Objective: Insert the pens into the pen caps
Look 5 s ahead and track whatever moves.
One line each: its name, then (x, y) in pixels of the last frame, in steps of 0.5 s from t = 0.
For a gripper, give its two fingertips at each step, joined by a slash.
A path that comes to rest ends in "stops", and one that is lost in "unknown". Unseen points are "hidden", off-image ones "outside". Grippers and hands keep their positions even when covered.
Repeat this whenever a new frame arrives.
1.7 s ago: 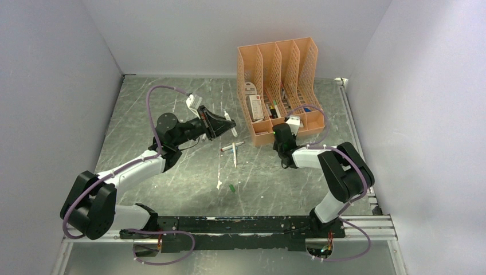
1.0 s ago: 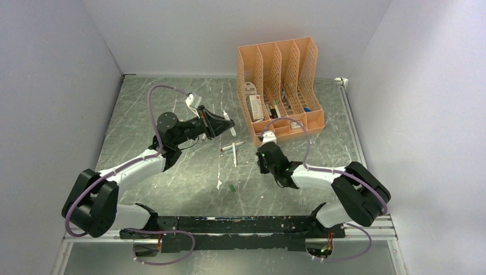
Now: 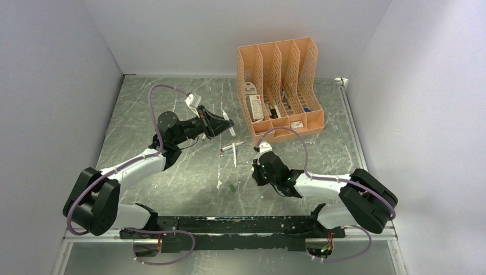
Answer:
white pen with yellow tip: (229, 125) (227, 125) (226, 125) (226, 125) (226, 125) (226, 125) (225, 126) (225, 126) (228, 129) (234, 134) (245, 149)
pale yellow pen cap: (253, 169) (253, 169) (251, 163) hidden hidden hidden hidden hidden hidden hidden (251, 121)
robot's left gripper: (232, 122)/(232, 122) (231, 122)/(231, 122) (229, 123)/(229, 123) (229, 124)/(229, 124) (229, 124)/(229, 124) (229, 124)/(229, 124) (228, 125)/(228, 125) (228, 125)/(228, 125) (226, 124)/(227, 124) (237, 133)/(237, 134) (250, 149)/(250, 149)
robot's right gripper: (252, 175)/(253, 174) (256, 172)/(257, 171) (253, 165)/(254, 165) (249, 159)/(261, 157) (250, 158)/(258, 160) (251, 158)/(259, 162) (255, 161)/(257, 161) (250, 159)/(260, 161) (254, 159)/(255, 159) (259, 138)/(260, 138) (251, 122)/(251, 122)

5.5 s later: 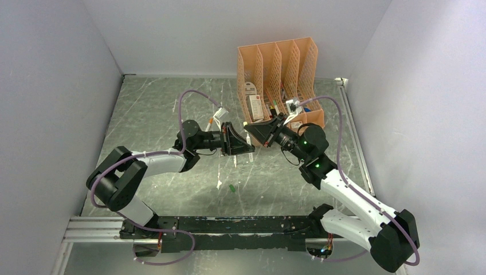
pale yellow pen cap: (245, 124) (245, 127) (245, 127) (246, 129) (249, 126) (251, 128) (251, 137) (251, 140) stops
robot's right gripper: (246, 125)/(247, 125) (246, 128)/(247, 128) (246, 128)/(247, 127) (247, 128)/(247, 128) (248, 130)/(250, 129) (250, 135)/(257, 130) (255, 131)/(260, 124) (252, 132)/(255, 125) (249, 134)/(252, 127) (247, 133)/(249, 129) (248, 133)/(249, 131)

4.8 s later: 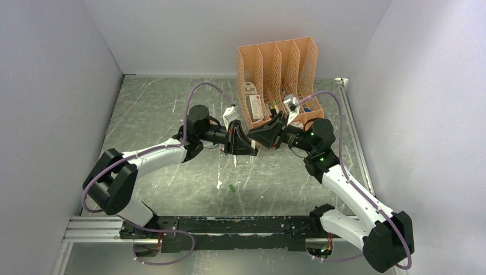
white pen with yellow tip: (253, 150) (253, 148) (254, 147) (254, 147) (254, 148) (254, 149) (254, 149) (251, 148) (248, 144) (245, 139) (244, 136)
pale yellow pen cap: (254, 142) (254, 136) (254, 134) (254, 134) (254, 139) (255, 140) (255, 141) (255, 140) (253, 136) (250, 132) (247, 131)
robot's left gripper: (257, 152)/(257, 152) (258, 150)/(258, 151) (258, 150)/(258, 150) (258, 150)/(258, 150) (258, 150)/(258, 151) (258, 150)/(258, 150) (259, 149)/(259, 150) (255, 147)/(255, 147) (255, 145)/(255, 146) (251, 139)/(250, 139) (247, 136)/(247, 137)
robot's right gripper: (247, 134)/(249, 131) (247, 137)/(250, 130) (250, 135)/(254, 128) (247, 135)/(251, 128) (247, 132)/(249, 129) (248, 131)/(248, 129) (249, 131)/(250, 129) (249, 131)/(250, 129) (249, 130)/(250, 128) (247, 126)/(248, 124) (243, 125)/(244, 123)

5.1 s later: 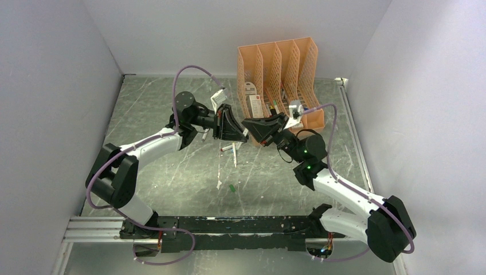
white pen with yellow tip: (244, 135) (244, 135) (236, 113) hidden hidden (213, 133) stops
pale yellow pen cap: (246, 131) (250, 123) (239, 99) hidden hidden hidden (217, 125) (217, 125) hidden hidden hidden
white pen with pale end: (235, 155) (235, 155) (235, 155) (235, 155) (235, 155) (235, 155) (235, 155) hidden (235, 145) stops
robot's left gripper: (247, 136)/(247, 137) (248, 135)/(248, 136) (240, 110)/(240, 110) (216, 130)/(217, 130) (211, 130)/(215, 131) (213, 125)/(221, 128) (208, 124)/(217, 125) (205, 125)/(214, 125) (210, 124)/(222, 126) (234, 128)/(238, 129) (238, 130)/(238, 130)
robot's right gripper: (241, 125)/(242, 123) (241, 126)/(242, 124) (247, 151)/(254, 147) (246, 159)/(254, 155) (246, 159)/(254, 156) (242, 165)/(251, 163) (235, 164)/(243, 161) (233, 157)/(236, 156) (238, 155)/(239, 154) (235, 143)/(236, 143) (235, 143)/(238, 142)

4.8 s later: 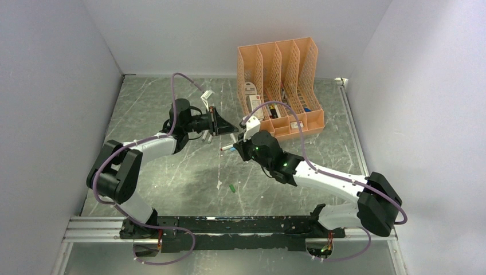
white pen with pale end: (235, 142) (235, 136) (236, 127) (237, 128) (238, 130) (242, 128) (247, 126) (246, 127) (243, 129) (238, 131) (230, 130)
robot's left gripper: (238, 130)/(238, 130) (232, 123)/(232, 124) (238, 120)/(238, 121) (242, 126)/(242, 127) (244, 128)/(245, 129) (247, 127)/(247, 128) (248, 122)/(254, 139) (244, 120)/(242, 136) (244, 130)/(237, 144) (245, 139)/(245, 140) (240, 138)/(240, 139)
robot's right gripper: (236, 143)/(237, 142) (246, 135)/(259, 135) (255, 139)/(251, 147) (248, 126)/(242, 133) (247, 125)/(242, 131) (247, 124)/(245, 127) (253, 119)/(253, 120) (256, 120)/(256, 120) (243, 122)/(244, 121) (235, 127)/(236, 125) (246, 124)/(253, 119)

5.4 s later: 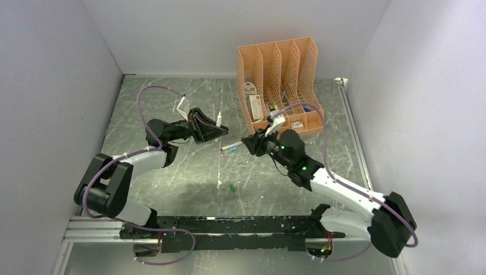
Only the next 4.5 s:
robot's left gripper: (228, 130)/(228, 131) (223, 128)/(223, 129) (221, 125)/(221, 126) stops
robot's right gripper: (242, 138)/(247, 136) (232, 164)/(237, 160) (231, 187)/(232, 186) (233, 194)/(234, 193) (235, 187)/(235, 186) (230, 179)/(231, 179) (227, 171)/(229, 170) (222, 177)/(229, 173) (227, 179)/(229, 178) (233, 168)/(234, 168)

